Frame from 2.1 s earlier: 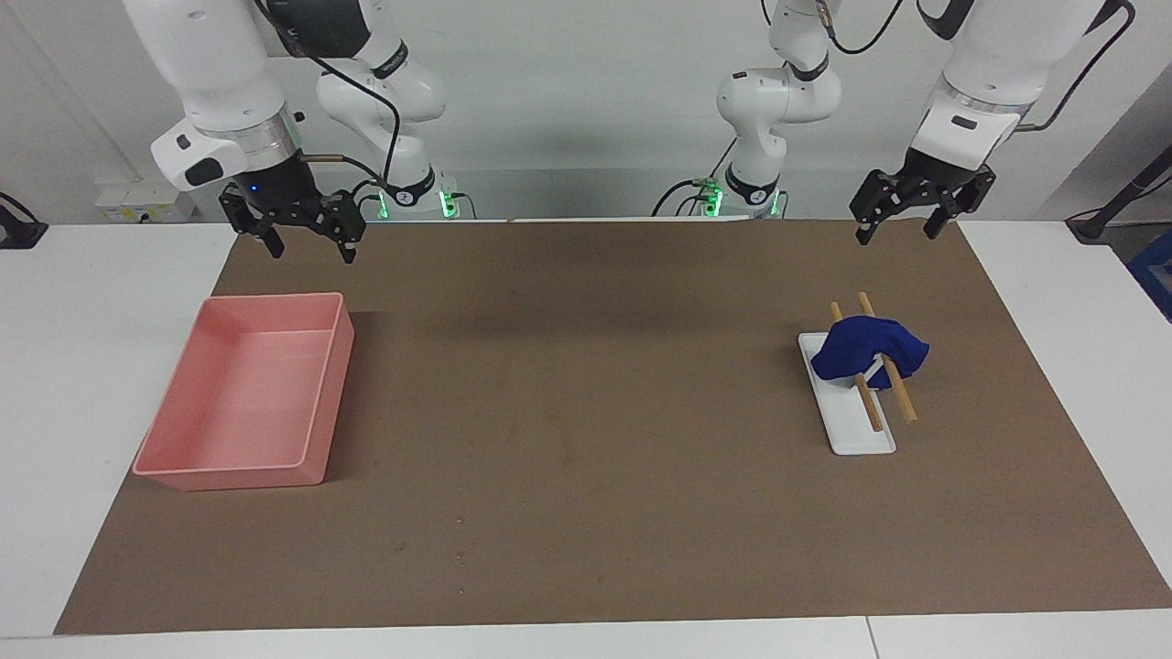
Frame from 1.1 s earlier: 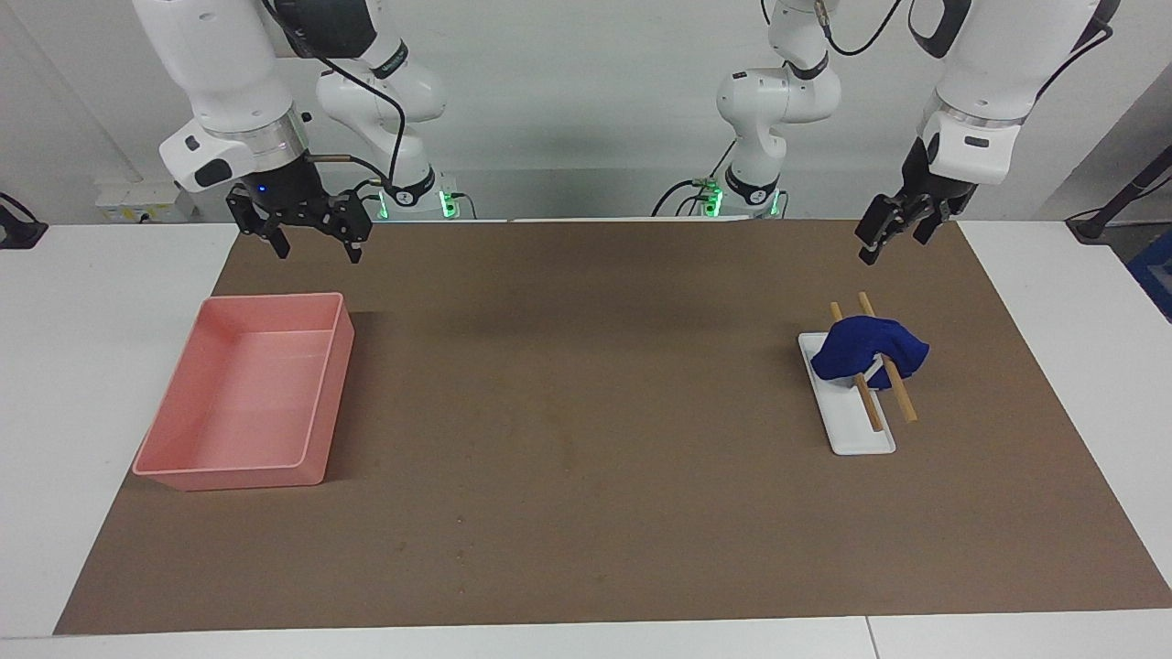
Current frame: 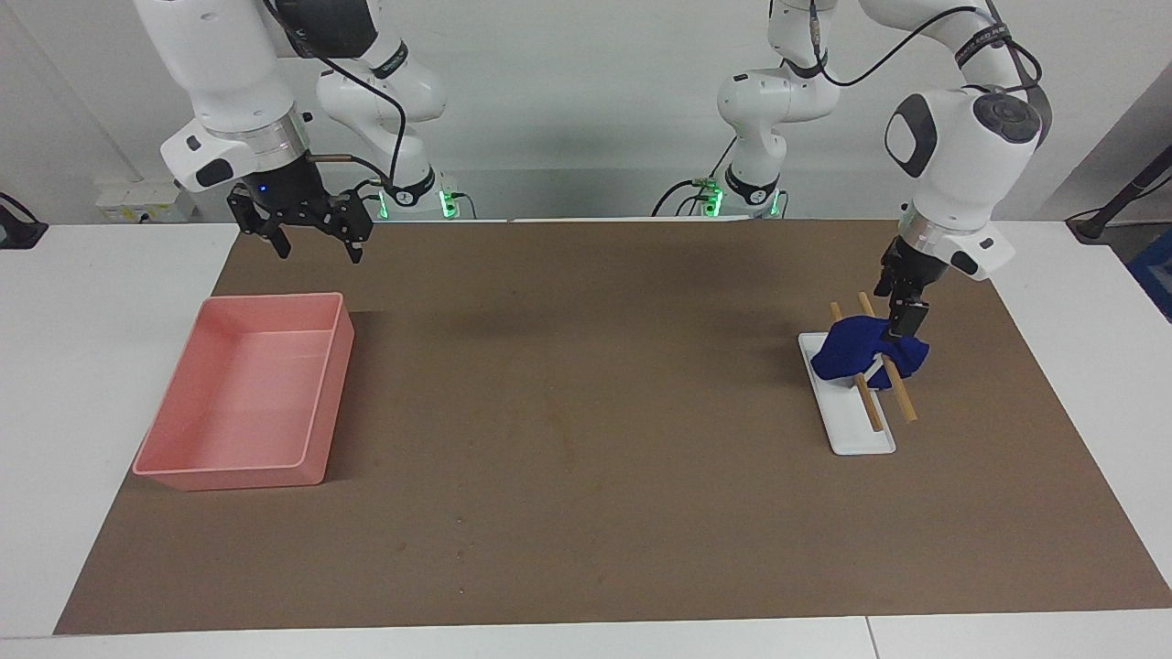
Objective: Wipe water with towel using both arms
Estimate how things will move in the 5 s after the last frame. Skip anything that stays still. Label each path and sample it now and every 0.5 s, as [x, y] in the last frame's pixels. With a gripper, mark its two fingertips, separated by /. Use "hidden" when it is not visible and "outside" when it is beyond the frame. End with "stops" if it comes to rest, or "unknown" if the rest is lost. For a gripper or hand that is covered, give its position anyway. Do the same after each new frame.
blue towel: [870, 350] [870, 350] [869, 350] [844, 335] [800, 309] [689, 272] [597, 247] [532, 202] stops
robot's left gripper: [892, 350]/[885, 307] [891, 363]/[883, 320] [880, 353]/[877, 334] [860, 330]/[860, 317] [810, 299]/[808, 288] [653, 258]/[653, 248] [552, 209]/[552, 200] [505, 174]/[504, 168] [512, 181]/[510, 175] stops
robot's right gripper: [289, 253]/[355, 258] [289, 253]/[355, 258] [289, 253]/[355, 258] [289, 253]/[355, 258] [317, 248]/[378, 257] [400, 232]/[445, 247] [465, 216]/[492, 245] [489, 207]/[504, 244] [484, 190]/[501, 229] [493, 187]/[511, 225] [504, 207]/[510, 218]

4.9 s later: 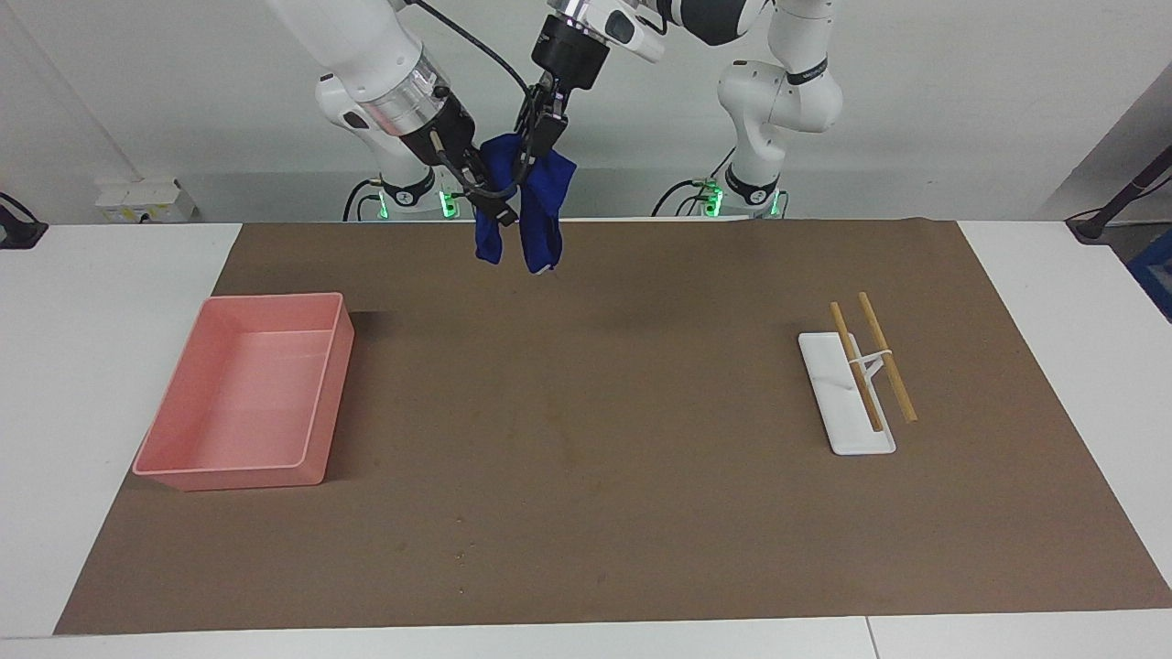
blue towel: [524, 200] [531, 207] [495, 257] [486, 301] [466, 431] [439, 487] [457, 495] [495, 482] [505, 485] [533, 478] [533, 474]
robot's left gripper: [513, 181]/[511, 176] [536, 196]/[529, 186] [628, 240]/[604, 209] [758, 282]/[736, 243] [836, 280]/[834, 239] [847, 265]/[877, 232] [863, 263]/[903, 237] [881, 244]/[944, 235] [882, 234]/[947, 230] stops
robot's right gripper: [503, 204]/[510, 220] [507, 215]/[509, 219] [499, 226]/[501, 230] [489, 298]/[491, 302] [469, 433]/[472, 437] [412, 487]/[415, 490] [440, 479]/[445, 481] [525, 455]/[529, 457] [537, 481]/[541, 482] [574, 471]/[579, 473] [574, 461]/[578, 463]

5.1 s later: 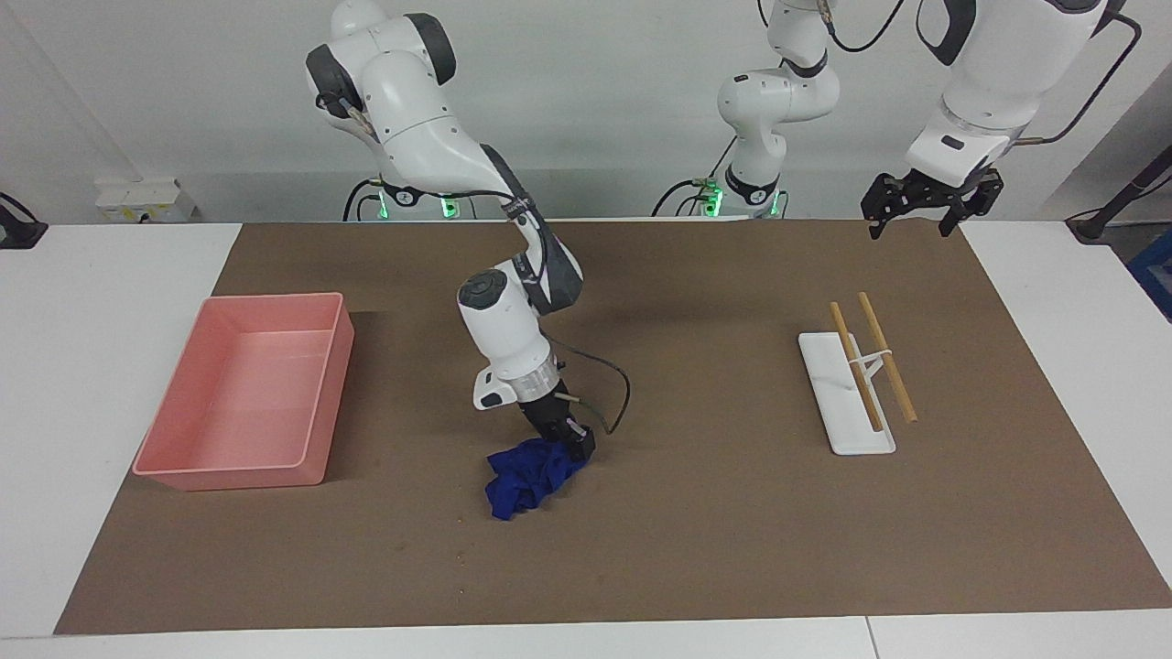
blue towel: [533, 474] [529, 458] [526, 421] [526, 372] [526, 368] [526, 364] [519, 364] [497, 362] [483, 355] [437, 339] [323, 314]
robot's right gripper: [573, 459]/[577, 461] [559, 422]/[562, 424] [547, 373]/[551, 375] [546, 333]/[550, 335] [546, 333]/[550, 335] [546, 333]/[550, 335] [546, 333]/[550, 335] [495, 335]/[495, 335] [482, 328]/[482, 328] [420, 316]/[420, 316] [309, 275]/[309, 275]

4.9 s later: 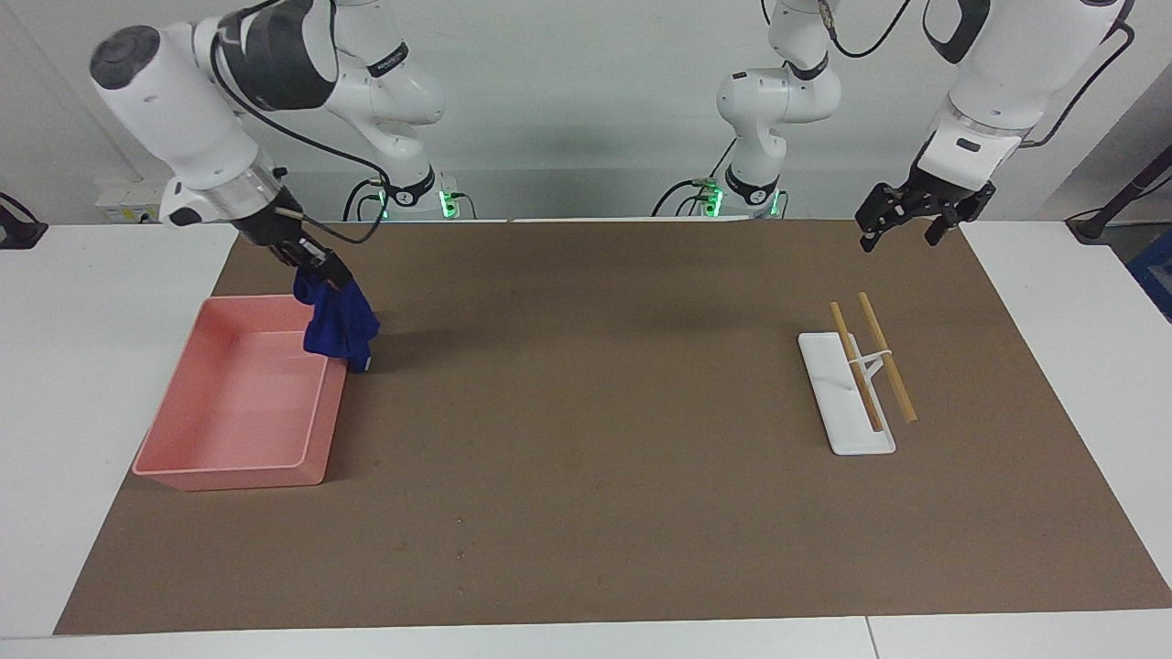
blue towel: [337, 318] [263, 293] [186, 320] [246, 347] [273, 369] [278, 379] stops
robot's right gripper: [331, 285]/[331, 285] [211, 249]/[211, 249] [154, 275]/[154, 275] [224, 316]/[224, 316] [258, 365]/[269, 366] [213, 326]/[269, 330] [279, 277]/[342, 281] [299, 251]/[368, 255] [276, 239]/[346, 245] [266, 221]/[334, 228] [270, 219]/[337, 227]

